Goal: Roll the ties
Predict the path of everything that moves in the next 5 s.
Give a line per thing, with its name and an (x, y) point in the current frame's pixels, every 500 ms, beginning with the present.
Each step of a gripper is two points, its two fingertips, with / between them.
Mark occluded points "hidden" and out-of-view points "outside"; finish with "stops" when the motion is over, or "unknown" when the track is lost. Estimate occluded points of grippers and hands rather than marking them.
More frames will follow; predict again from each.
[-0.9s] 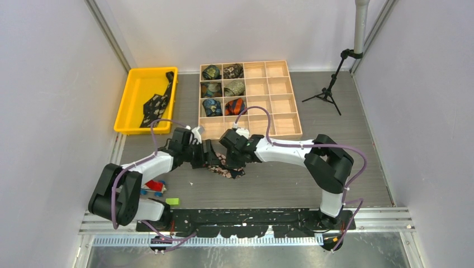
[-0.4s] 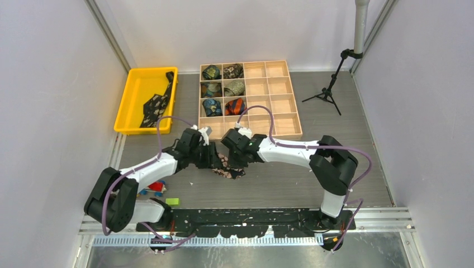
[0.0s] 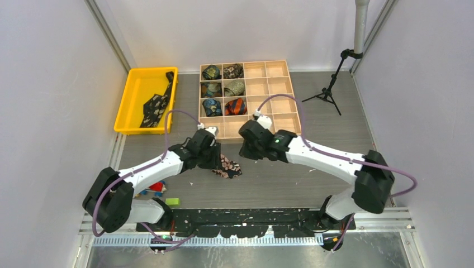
robot's left gripper: (214, 165)/(221, 165) (215, 162)/(222, 165) (218, 163)/(224, 166) (219, 164)/(230, 172) (223, 164)/(236, 173) (204, 153)/(221, 158) (212, 160)/(227, 163) (218, 166)/(232, 168) (229, 172)/(236, 172) (232, 173)/(235, 173) (228, 160)/(232, 160)
robot's right gripper: (241, 153)/(244, 153) (262, 153)/(265, 154) (266, 150)/(269, 152) (269, 150)/(273, 151) (269, 150)/(272, 151) (255, 151)/(261, 153) (241, 154)/(249, 157) stops

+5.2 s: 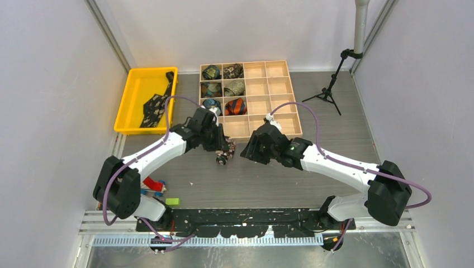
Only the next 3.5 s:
dark floral tie: (225, 151) (213, 124) (213, 122) (213, 126) stops
robot's left gripper: (223, 149)/(228, 149) (210, 121)/(214, 120) (210, 119)/(215, 118) (210, 124)/(215, 123) (207, 133)/(217, 130) (200, 133)/(219, 128) (187, 119)/(209, 114) (166, 141)/(190, 138)
robot's right gripper: (242, 155)/(250, 158) (242, 155)/(251, 158) (244, 156)/(251, 159) (243, 157)/(251, 159) (242, 157)/(250, 160) (243, 157)/(251, 160) (239, 144)/(249, 146) (247, 130)/(266, 131)

